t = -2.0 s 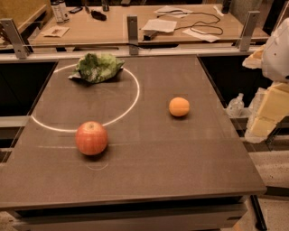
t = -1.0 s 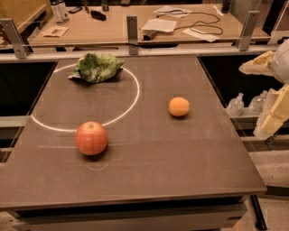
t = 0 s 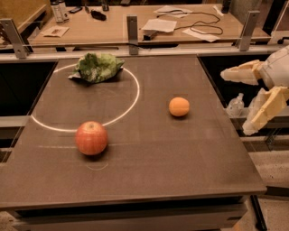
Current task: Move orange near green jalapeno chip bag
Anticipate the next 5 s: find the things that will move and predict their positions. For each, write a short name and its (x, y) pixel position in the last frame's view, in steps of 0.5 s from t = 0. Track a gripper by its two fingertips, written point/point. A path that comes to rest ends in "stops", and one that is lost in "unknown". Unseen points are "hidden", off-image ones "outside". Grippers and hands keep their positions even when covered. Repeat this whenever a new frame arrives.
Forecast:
robot gripper: (222, 74)/(246, 131) (218, 76)/(239, 131) (210, 81)/(221, 128) (203, 89)/(204, 132) (196, 99)/(191, 141) (199, 95)/(192, 137) (202, 90)/(193, 134) (193, 87)/(187, 131) (184, 87)/(181, 130) (176, 93)/(174, 131) (174, 94)/(172, 127)

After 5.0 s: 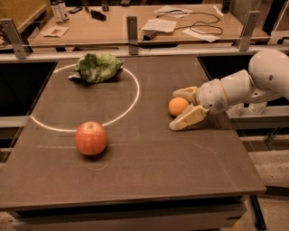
orange: (179, 107) (179, 105) (179, 90) (178, 69) (177, 47) (171, 49) (148, 52) (133, 57) (125, 64) (121, 69) (119, 74)
robot gripper: (174, 94)/(172, 127) (172, 97)/(171, 117) (170, 85)/(169, 100) (169, 66)/(168, 79) (168, 47)/(166, 58) (162, 48)/(159, 58) (140, 50)/(136, 60) (127, 55)/(121, 65) (119, 62)/(114, 72) (115, 67)/(111, 76) (114, 71)/(110, 81)

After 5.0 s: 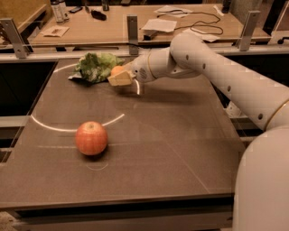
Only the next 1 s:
orange: (119, 74) (121, 77) (123, 80)
robot gripper: (114, 71)/(110, 81) (117, 74)/(112, 85) (121, 76)/(113, 89)

